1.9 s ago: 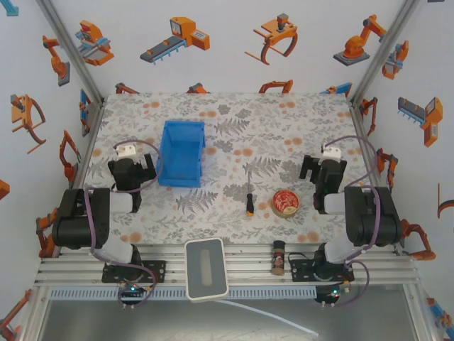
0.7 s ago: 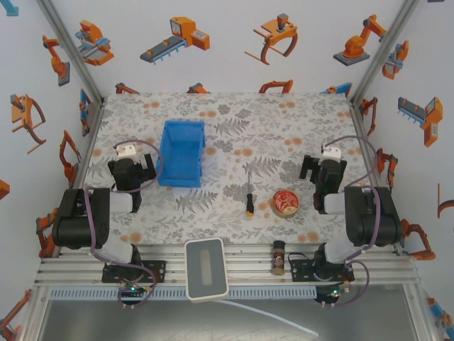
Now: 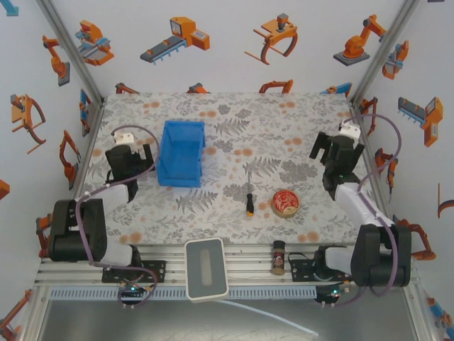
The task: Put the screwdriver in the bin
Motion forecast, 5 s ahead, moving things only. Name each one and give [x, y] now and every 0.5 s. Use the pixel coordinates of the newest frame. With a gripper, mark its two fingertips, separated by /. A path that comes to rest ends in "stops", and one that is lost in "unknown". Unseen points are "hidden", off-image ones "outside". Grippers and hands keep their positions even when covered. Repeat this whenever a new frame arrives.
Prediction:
black and orange screwdriver: [250, 195] [250, 195] [250, 195] [250, 195] [250, 195] [249, 195] [249, 194] [250, 193] hidden hidden [189, 153]
left gripper: [109, 151]/[146, 144] [101, 138]/[142, 134] [102, 140]/[142, 138] [103, 143]/[143, 142] [105, 146]/[145, 145] [106, 148]/[146, 147] [105, 148]/[146, 148] [104, 148]/[144, 148] [101, 148]/[142, 146] [97, 146]/[138, 144] [94, 147]/[136, 144]
right gripper: [312, 158]/[350, 169] [289, 168]/[328, 175] [257, 193]/[291, 193] [237, 209]/[266, 206] [237, 211]/[261, 209] [240, 211]/[257, 211] [243, 210]/[254, 210] [243, 203]/[254, 203] [229, 183]/[240, 182] [202, 168]/[212, 166] [185, 169]/[195, 167]

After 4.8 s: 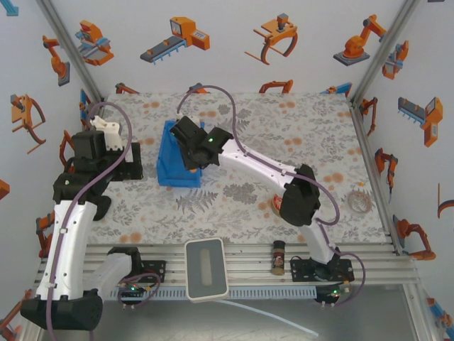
black and orange screwdriver: [192, 153] [185, 154] [181, 156] [182, 159] hidden hidden hidden [180, 161] stops
right gripper: [188, 169]/[198, 167] [181, 170]/[191, 168] [178, 172]/[187, 170] [179, 175]/[188, 173] [179, 176]/[188, 174] [176, 175]/[190, 173] [174, 175]/[192, 172] [172, 174]/[194, 170] [169, 169]/[194, 165] [168, 163]/[197, 158] [194, 163]/[227, 159]

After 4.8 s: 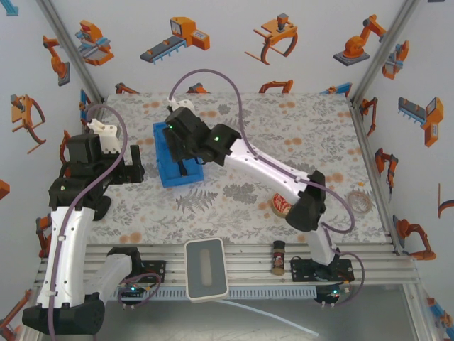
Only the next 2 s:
left gripper: [93, 148]/[135, 145] [100, 154]/[140, 149] [107, 160]/[145, 153] [110, 166]/[147, 157] [110, 164]/[146, 156]
right gripper: [174, 161]/[205, 156] [225, 166]/[259, 164] [275, 170]/[313, 173] [303, 181]/[341, 187] [302, 178]/[339, 184]

